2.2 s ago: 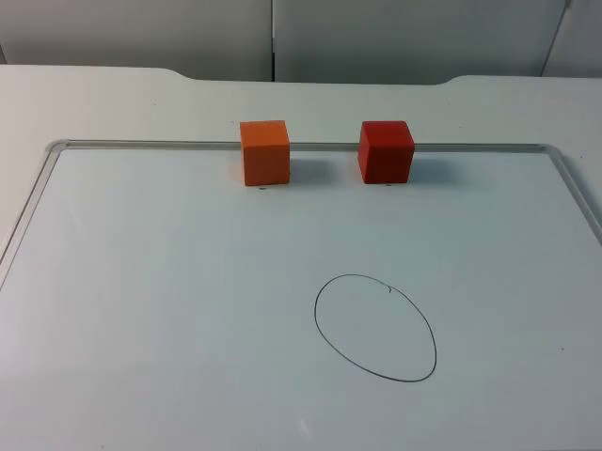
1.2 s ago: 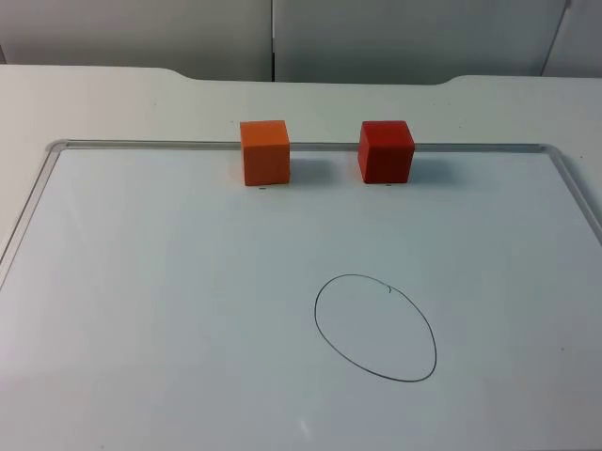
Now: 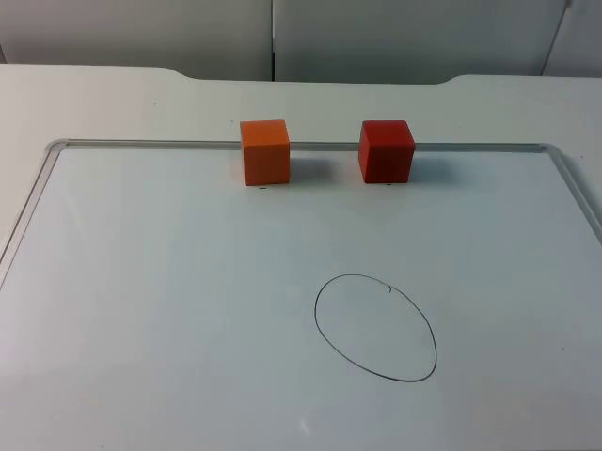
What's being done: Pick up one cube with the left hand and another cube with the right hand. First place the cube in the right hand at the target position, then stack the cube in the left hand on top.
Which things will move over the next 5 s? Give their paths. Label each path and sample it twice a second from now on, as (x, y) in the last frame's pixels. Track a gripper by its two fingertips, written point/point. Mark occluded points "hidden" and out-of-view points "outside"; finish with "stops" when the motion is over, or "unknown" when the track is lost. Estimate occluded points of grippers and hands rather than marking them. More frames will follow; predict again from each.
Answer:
right gripper: outside (354, 108)/(453, 110) (348, 130)/(444, 131) (351, 147)/(431, 148) (366, 148)/(421, 147) (370, 147)/(420, 146) outside outside outside outside outside

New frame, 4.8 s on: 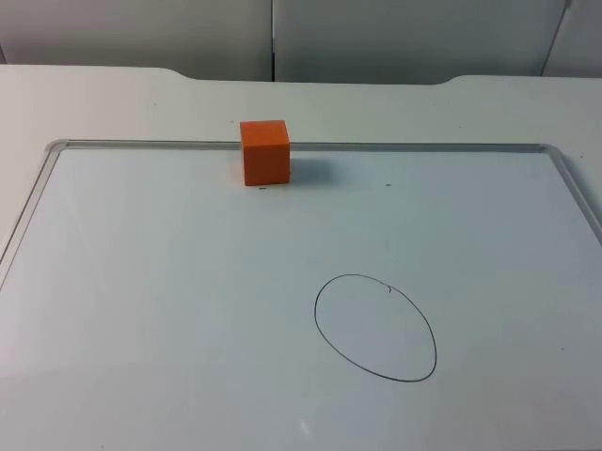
left gripper: outside outside outside outside outside outside outside outside (229, 143)/(326, 148) (224, 151)/(318, 149) (234, 157)/(309, 154)

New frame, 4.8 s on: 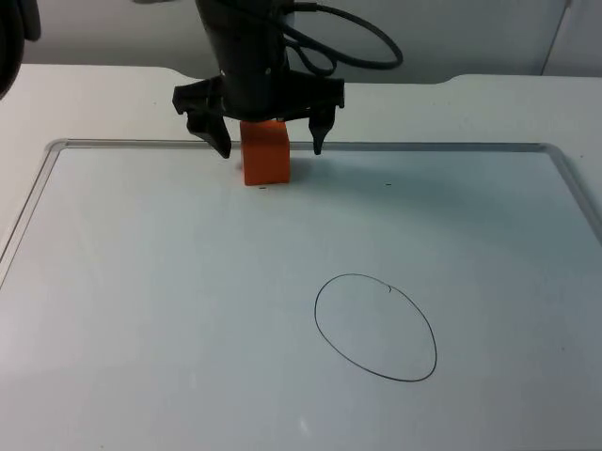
red cube: hidden hidden hidden hidden hidden (571, 85) (428, 230) (391, 290) (387, 295) (385, 303) (382, 311)
left gripper: (227, 157)/(317, 153) (245, 158)/(296, 155) outside outside outside outside outside outside outside outside outside
right gripper: outside outside outside outside outside (563, 78)/(600, 52) (403, 231)/(451, 197) (367, 291)/(414, 259) (364, 300)/(409, 267) (361, 309)/(406, 276) (358, 318)/(402, 284)

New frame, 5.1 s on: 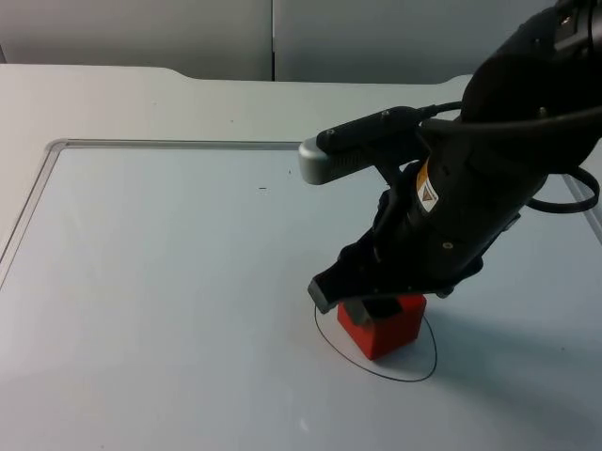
orange cube: hidden hidden hidden hidden hidden hidden (195, 138) (245, 170) (328, 224) (381, 259) (387, 266)
left gripper: outside outside outside outside outside outside (160, 105)/(246, 148) (214, 141)/(292, 185) (305, 200)/(368, 245) (362, 238)/(416, 284) (367, 244)/(421, 290)

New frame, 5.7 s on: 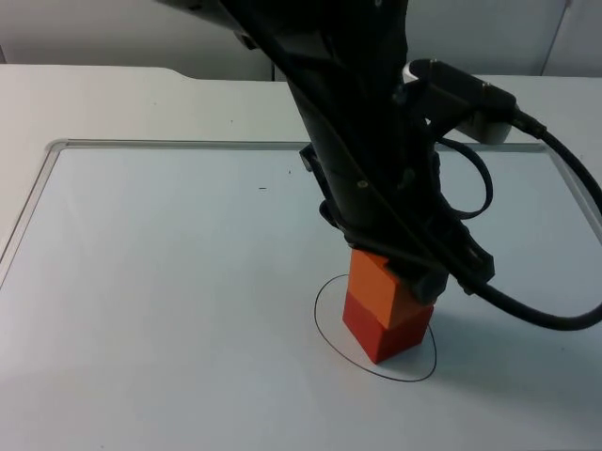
left gripper: (375, 254)/(429, 300) (368, 254)/(433, 308) (360, 254)/(437, 316) outside outside outside outside outside outside outside outside

